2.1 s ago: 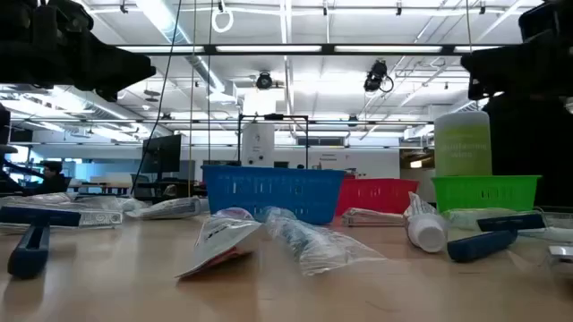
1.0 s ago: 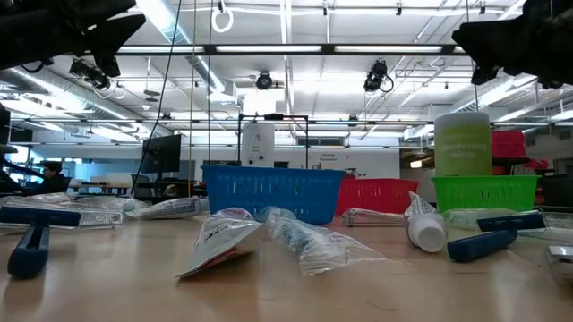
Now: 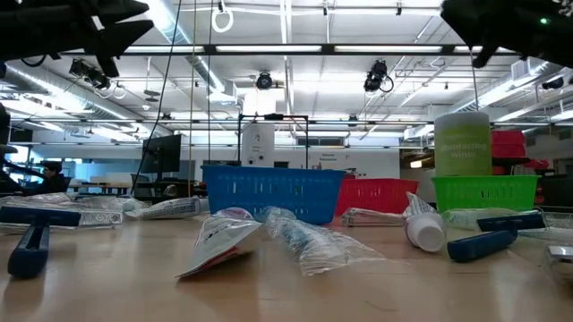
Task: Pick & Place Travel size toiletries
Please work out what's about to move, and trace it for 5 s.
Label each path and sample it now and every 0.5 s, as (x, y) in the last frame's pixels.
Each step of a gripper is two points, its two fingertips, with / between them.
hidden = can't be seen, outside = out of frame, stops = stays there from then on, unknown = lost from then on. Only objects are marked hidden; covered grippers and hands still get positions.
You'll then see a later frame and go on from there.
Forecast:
wrapped white tube: (168, 208) (169, 209) (171, 210) (172, 210) (172, 210) (174, 208) (176, 203) (197, 183) (245, 123) (310, 102) (313, 167)
blue plastic basket: (273, 194) (274, 194) (275, 194) (276, 194) (279, 194) (281, 194) (283, 194) (301, 195) (307, 196) (307, 196) (298, 193)
robot's left gripper: (154, 22)/(151, 8) (196, 40)/(197, 27) (199, 145)/(202, 140) (186, 204)/(188, 202) (194, 193)/(196, 185) (181, 223)/(186, 220) (186, 217)/(187, 216) (217, 187)/(219, 185) (258, 132)/(260, 131) (329, 111)/(331, 109) (291, 202)/(298, 202)
robot's right gripper: (438, 6)/(437, 13) (362, 12)/(360, 20) (351, 82)/(347, 93) (350, 85)/(346, 98) (350, 86)/(347, 97) (350, 87)/(347, 97) (350, 87)/(347, 97) (350, 87)/(347, 96) (350, 88)/(347, 99) (350, 89)/(348, 99) (352, 93)/(349, 104)

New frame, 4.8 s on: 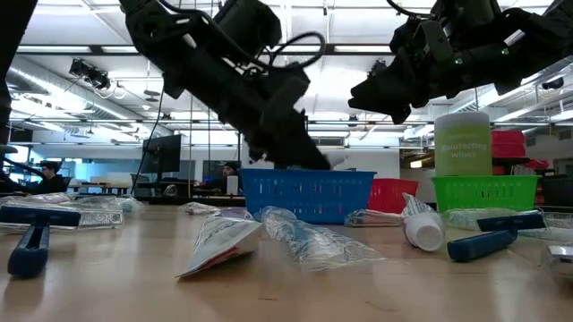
blue plastic basket: (307, 196) (285, 189) (286, 195) stops
small wrapped toiletry packet: (202, 208) (202, 208) (202, 208) (202, 208) (202, 208) (202, 208) (201, 208) (201, 208) (228, 161) (271, 105) (287, 69)
robot's left gripper: (323, 173)/(326, 171) (278, 210)/(285, 210) (257, 190)/(262, 189) (247, 153)/(251, 151) (199, 170)/(210, 171) (190, 197)/(201, 198) (190, 208)/(202, 208) (187, 212)/(193, 213) (208, 179)/(211, 178) (268, 101)/(269, 99) (284, 75)/(284, 73)
robot's right gripper: (352, 93)/(349, 104) (351, 93)/(349, 103) (351, 93)/(349, 103) (352, 97)/(350, 106) (354, 100)/(351, 111) (354, 96)/(350, 111) (353, 94)/(350, 108) (353, 94)/(349, 108) (353, 94)/(349, 107) (348, 82)/(344, 90) (325, 61)/(320, 73)

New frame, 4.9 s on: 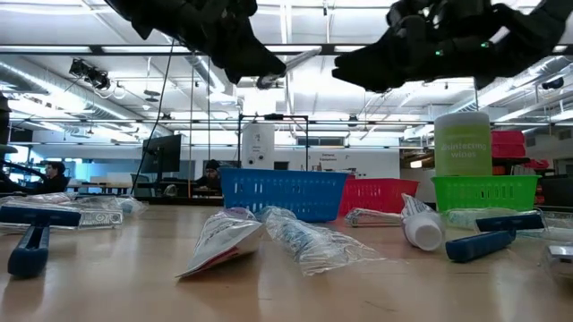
small wrapped toiletry packet: (287, 68) (287, 74) (287, 80) (286, 83) (288, 101) (326, 134) (354, 165) (353, 180) hidden hidden hidden
robot's left gripper: (284, 73)/(285, 71) (282, 80)/(282, 78) (278, 88)/(278, 86) (276, 90)/(277, 88) (275, 93)/(276, 89) stops
robot's right gripper: (334, 62)/(330, 73) (288, 66)/(288, 76) (289, 71)/(288, 77) (289, 79)/(289, 82) (291, 89)/(291, 91) (326, 119)/(328, 120) (362, 161)/(365, 161) (354, 173)/(362, 171) (335, 126)/(339, 136) (345, 104)/(339, 119) (369, 120)/(360, 132)

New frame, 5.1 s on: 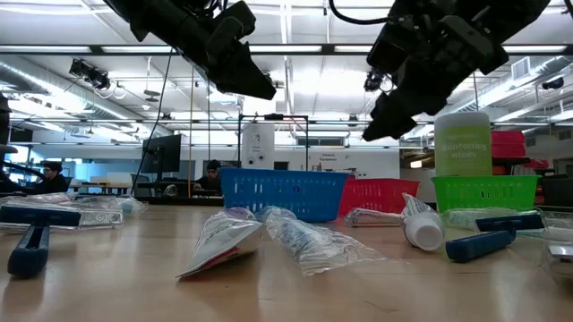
wrapped green toothbrush: (514, 224) (514, 224) (514, 224) (518, 223) (509, 215) (490, 181) (433, 117) (453, 150) (456, 164) (454, 178) (451, 187)
robot's right gripper: (378, 126)/(368, 138) (450, 140)/(446, 169) (522, 164)/(538, 189) (510, 218)/(526, 231) (499, 225)/(502, 228) (464, 179)/(465, 181) (414, 110)/(415, 111) (440, 144)/(441, 144) (447, 162)/(451, 163) (443, 161)/(452, 163) (425, 117)/(430, 125)

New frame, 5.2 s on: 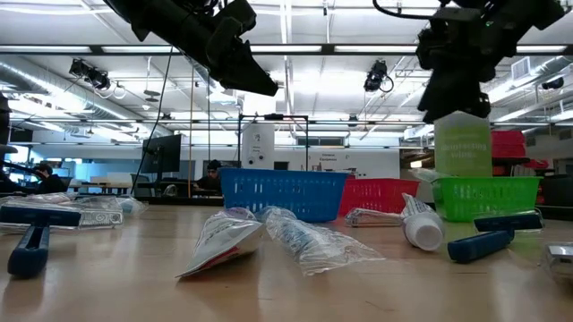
dark blue razor: (493, 237) (493, 237) (493, 237) (493, 237) (489, 237) (491, 225) (510, 207) hidden hidden hidden hidden
tube with large white cap: (424, 224) (424, 224) (424, 224) (424, 224) (423, 224) (415, 224) (405, 224) stops
robot's right gripper: (420, 109)/(424, 121) (382, 101)/(382, 113) (393, 64)/(375, 93) (486, 77)/(442, 104) (496, 240)/(456, 231) (490, 249)/(475, 245) outside outside outside outside (457, 137)/(445, 146)

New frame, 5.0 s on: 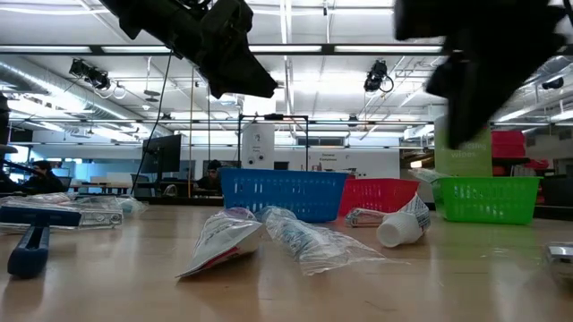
wrapped red-and-white toothpaste tube: (222, 241) (222, 241) (222, 241) (222, 241) (222, 241) (222, 241) (222, 241) (222, 241) (222, 241) (242, 224) (268, 220)
wrapped blue toothbrush: (312, 241) (312, 241) (312, 241) (312, 241) (312, 241) (312, 241) (312, 241) (312, 241) (312, 241) (312, 241) (330, 243)
robot's left gripper: (273, 94)/(275, 87) (268, 98)/(270, 90) (189, 154)/(183, 152) (178, 159)/(174, 157) (193, 138)/(187, 132) (223, 94)/(218, 82) (246, 105)/(231, 91) (242, 183)/(206, 182) (256, 193)/(200, 213) (252, 231)/(212, 248) (260, 222)/(251, 226)
robot's right gripper: (457, 137)/(445, 146) (320, 113)/(318, 130) (314, 125)/(312, 133) (304, 124)/(301, 127) (306, 128)/(297, 124) (405, 111)/(367, 121) (424, 135)/(387, 146) (421, 130)/(384, 143) (417, 131)/(387, 143) (413, 128)/(384, 139) (406, 106)/(375, 122)

